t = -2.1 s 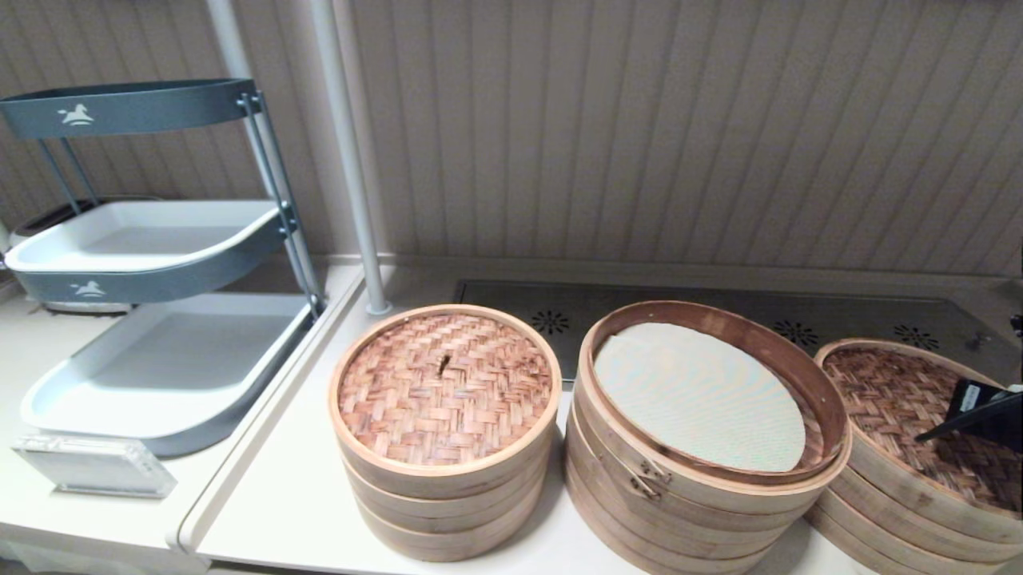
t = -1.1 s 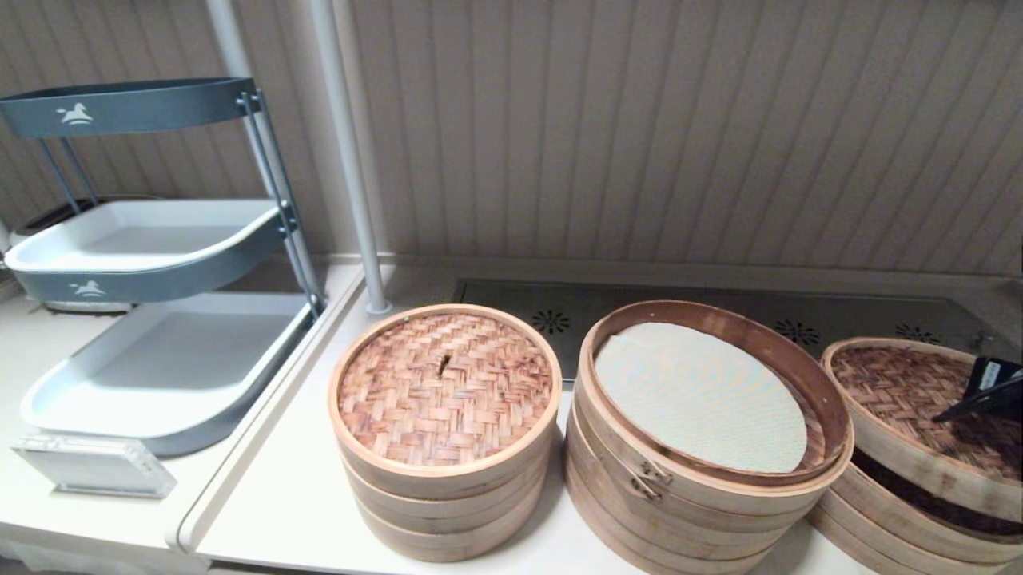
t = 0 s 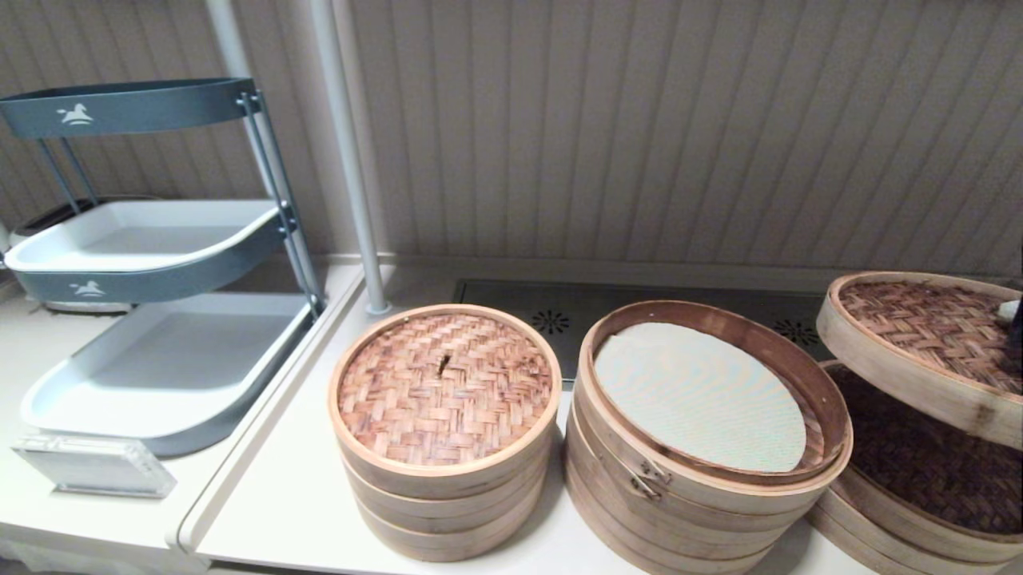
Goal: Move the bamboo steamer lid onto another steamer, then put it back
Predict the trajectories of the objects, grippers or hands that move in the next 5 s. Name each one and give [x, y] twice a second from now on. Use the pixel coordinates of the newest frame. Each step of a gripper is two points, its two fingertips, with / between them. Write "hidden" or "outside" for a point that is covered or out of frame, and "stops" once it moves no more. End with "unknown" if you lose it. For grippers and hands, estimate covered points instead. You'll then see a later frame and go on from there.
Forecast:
woven bamboo steamer lid: [967, 364] [910, 348] [852, 348] [792, 355] [759, 360] [745, 368] [738, 375] [733, 378] stops
robot's right gripper: [1002, 309]/[1006, 310] [923, 286]/[927, 287] [843, 285]/[847, 286] [777, 297]/[780, 297] [752, 300]/[755, 300] [737, 311]/[740, 311] [732, 323]/[736, 323] [729, 330]/[732, 329] [723, 332]/[727, 332] stops

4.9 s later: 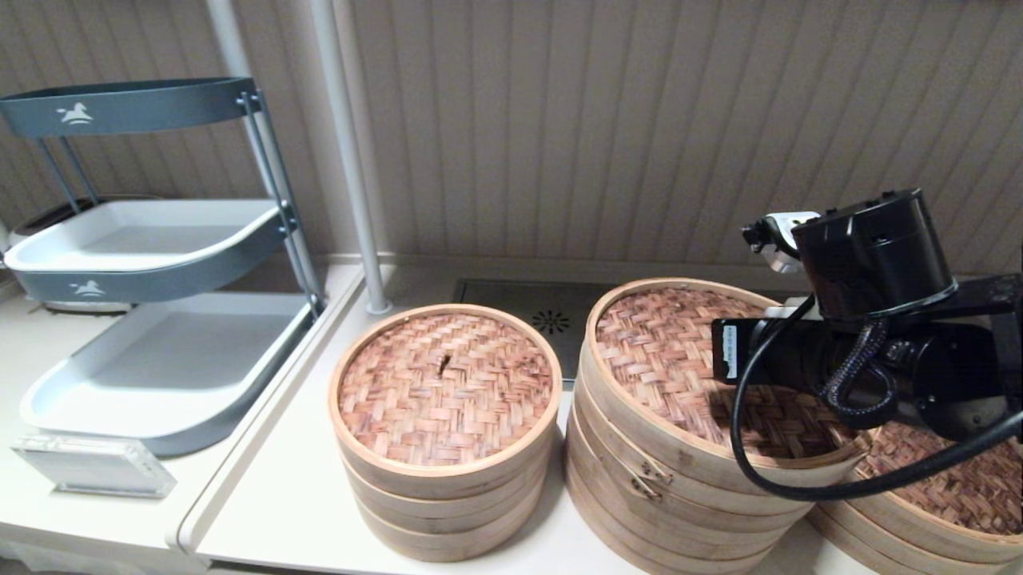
robot's right gripper: [721, 335]/[724, 335] [708, 336]/[741, 334] [709, 313]/[789, 311] [832, 303]/[894, 302] outside outside outside outside outside outside outside

